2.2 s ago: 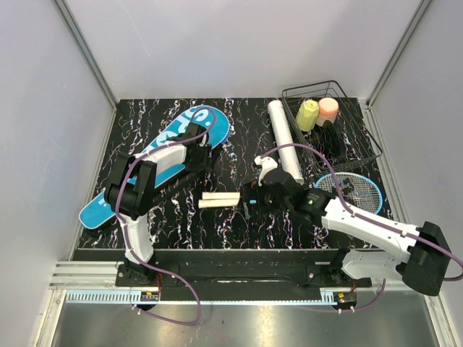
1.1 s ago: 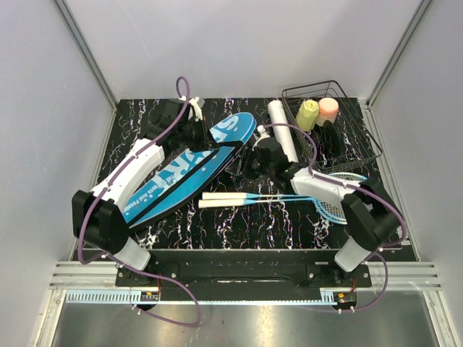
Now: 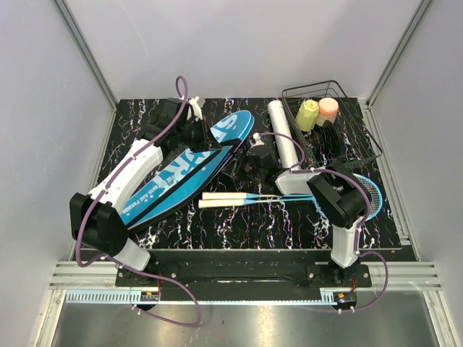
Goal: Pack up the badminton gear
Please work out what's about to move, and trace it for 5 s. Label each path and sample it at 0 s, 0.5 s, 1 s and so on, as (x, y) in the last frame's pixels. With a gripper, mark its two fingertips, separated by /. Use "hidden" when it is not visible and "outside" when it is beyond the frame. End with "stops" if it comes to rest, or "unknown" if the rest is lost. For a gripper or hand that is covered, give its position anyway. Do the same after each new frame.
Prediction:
blue racket bag: (184, 172) (184, 172) (184, 172) (184, 172) (189, 176) (194, 183) stops
robot's left gripper: (221, 147)/(221, 147) (220, 147)/(220, 147) (221, 148)/(221, 148) (217, 147)/(217, 147) (183, 150)/(194, 149) (200, 170)/(211, 172) (204, 175)/(209, 177) (201, 174)/(213, 178) (199, 172)/(216, 178) (202, 172)/(218, 177) (207, 174)/(207, 174)
robot's right gripper: (223, 170)/(227, 172) (220, 171)/(226, 173) (218, 167)/(221, 168) (217, 168)/(217, 168) (211, 156)/(211, 156) (218, 164)/(218, 164) stops

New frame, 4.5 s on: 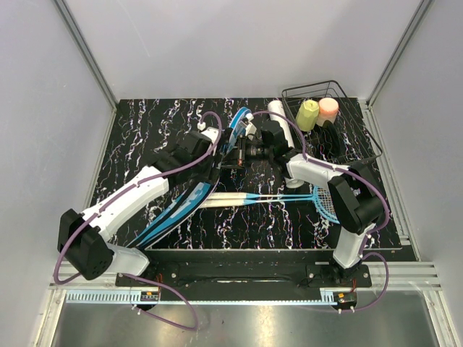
blue racket bag: (197, 184) (196, 182) (195, 181) (192, 179) (191, 178) (193, 174) (195, 168) (197, 162) (193, 168) (190, 177) (194, 178)
robot's left gripper: (202, 172)/(218, 177) (206, 174)/(207, 174) (205, 168)/(205, 168) (198, 166)/(198, 166) (186, 170)/(202, 173) (181, 179)/(189, 180) (167, 162)/(167, 162) (189, 144)/(189, 144) (177, 158)/(177, 158) (177, 165)/(177, 165) (184, 166)/(184, 166)
robot's right gripper: (217, 166)/(217, 166) (217, 164)/(217, 164) (209, 168)/(214, 170) (204, 173)/(204, 173) (205, 172)/(205, 172) (208, 161)/(208, 161) (200, 152)/(202, 152) (199, 140)/(203, 139) (196, 144)/(202, 143) (226, 151)/(249, 149) (274, 188)/(290, 203)

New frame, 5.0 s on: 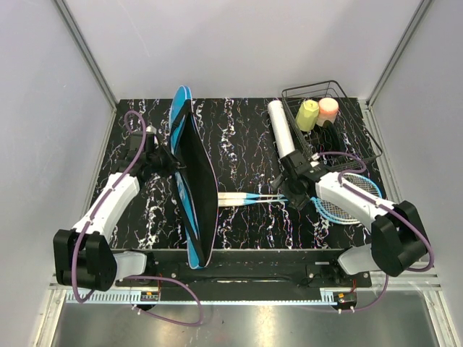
blue racket bag: (194, 178) (193, 178) (193, 178) (191, 178) (188, 177) (184, 175) (182, 175) (183, 175) (183, 175) (185, 174) (186, 172)
blue badminton racket: (291, 197) (291, 197) (291, 197) (294, 198) (302, 201) (317, 196) (292, 177) (243, 176) (228, 204) (218, 198) (211, 197)
robot's left gripper: (185, 166)/(185, 166) (185, 168)/(185, 168) (184, 169)/(184, 169) (184, 169)/(184, 169) (182, 168)/(182, 168) (176, 166)/(176, 166) (174, 166)/(174, 166) (174, 166)/(174, 166) (174, 166)/(174, 166) (175, 164)/(175, 164) (177, 160)/(177, 160)
robot's right gripper: (275, 189)/(290, 203) (280, 189)/(287, 200) (283, 192)/(288, 201) (282, 198)/(285, 203) (287, 199)/(288, 202) (308, 202)/(308, 202) (302, 169)/(302, 169) (234, 186)/(234, 186) (231, 206)/(231, 206) (216, 198)/(216, 198) (201, 192)/(201, 192)

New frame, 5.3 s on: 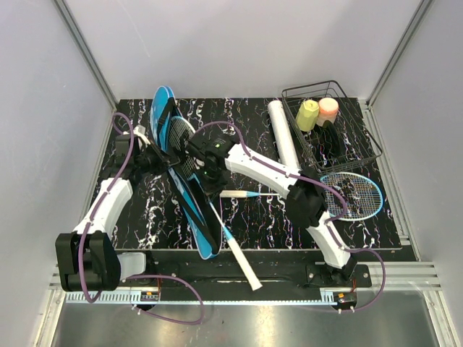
blue racket bag: (187, 173) (188, 174) (189, 176) (191, 175) (194, 173) (196, 176) (198, 184) stops
blue badminton racket: (214, 202) (206, 193) (199, 185) (194, 179) (194, 178) (194, 181) (193, 187) stops
robot's left gripper: (178, 161)/(178, 161) (181, 161)/(181, 161) (187, 168)/(187, 168) (186, 169)/(186, 169) (186, 163)/(186, 163) (184, 169)/(184, 169) (185, 177)/(185, 177) (183, 174)/(183, 174) stops
robot's right gripper: (209, 201)/(209, 201) (191, 176)/(191, 176) (186, 166)/(186, 166) (190, 166)/(190, 166) (192, 158)/(192, 158) (191, 166)/(193, 165) (186, 162)/(205, 157) (250, 158)/(277, 161) (277, 178)/(293, 193) (279, 187)/(288, 198) (282, 194)/(287, 199)

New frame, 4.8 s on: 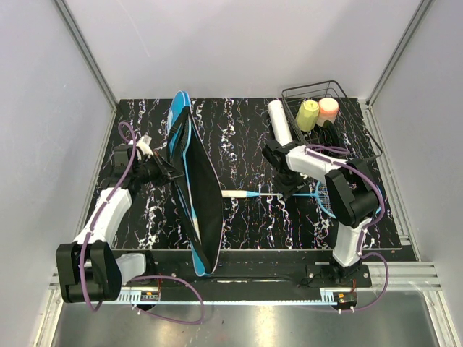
blue racket bag: (195, 184) (195, 184) (195, 184) (193, 184) (192, 184) (192, 184) (193, 181) (193, 178) (198, 176) (208, 177) (219, 178)
blue badminton racket: (190, 187) (190, 187) (190, 187) (188, 187) (187, 187) (187, 187) (189, 184) (190, 182) (195, 181) (204, 181) (214, 181)
blue badminton racket: (292, 196) (293, 198) (300, 202) (318, 202) (322, 188) (284, 147) (268, 165) (253, 184) (239, 194) (228, 186) (217, 178)
robot's left gripper: (183, 173)/(183, 173) (183, 173)/(183, 173) (182, 173)/(182, 173) (179, 173)/(179, 173) (177, 173)/(177, 173) (177, 173)/(177, 173) (179, 171)/(179, 171) (177, 162)/(177, 162) (179, 161)/(179, 161) (182, 161)/(182, 161) (203, 167)/(203, 167)
robot's right gripper: (280, 191)/(287, 199) (285, 196)/(288, 200) (297, 205)/(297, 205) (320, 203)/(320, 203) (332, 184)/(332, 184) (286, 153)/(286, 153) (233, 172)/(233, 172) (239, 192)/(239, 192) (234, 197)/(234, 197) (226, 199)/(226, 199) (210, 166)/(210, 166)

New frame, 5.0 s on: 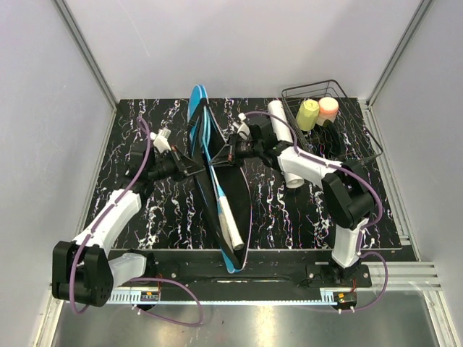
blue racket bag: (220, 179) (219, 185) (218, 191) (218, 194) (217, 194) (216, 192) (218, 191) stops
blue badminton racket: (214, 181) (214, 186) (214, 191) (213, 194) (213, 194) (214, 192) (217, 191) hidden hidden hidden hidden
blue badminton racket: (216, 178) (216, 184) (216, 191) (216, 194) (215, 194) (216, 192) (218, 191) hidden hidden hidden hidden
robot's left gripper: (204, 167)/(204, 167) (206, 170)/(206, 170) (208, 178)/(208, 178) (208, 181)/(208, 181) (208, 181)/(208, 181) (213, 179)/(228, 178) (219, 179)/(238, 184) (222, 179)/(222, 179) stops
robot's right gripper: (211, 165)/(211, 165) (211, 172)/(211, 172) (210, 180)/(224, 177) (235, 163)/(251, 162) (230, 169)/(230, 169) (227, 160)/(227, 160) (228, 158)/(228, 158) (227, 153)/(232, 158) (254, 123)/(260, 131) (250, 119)/(253, 124) (248, 116)/(249, 119)

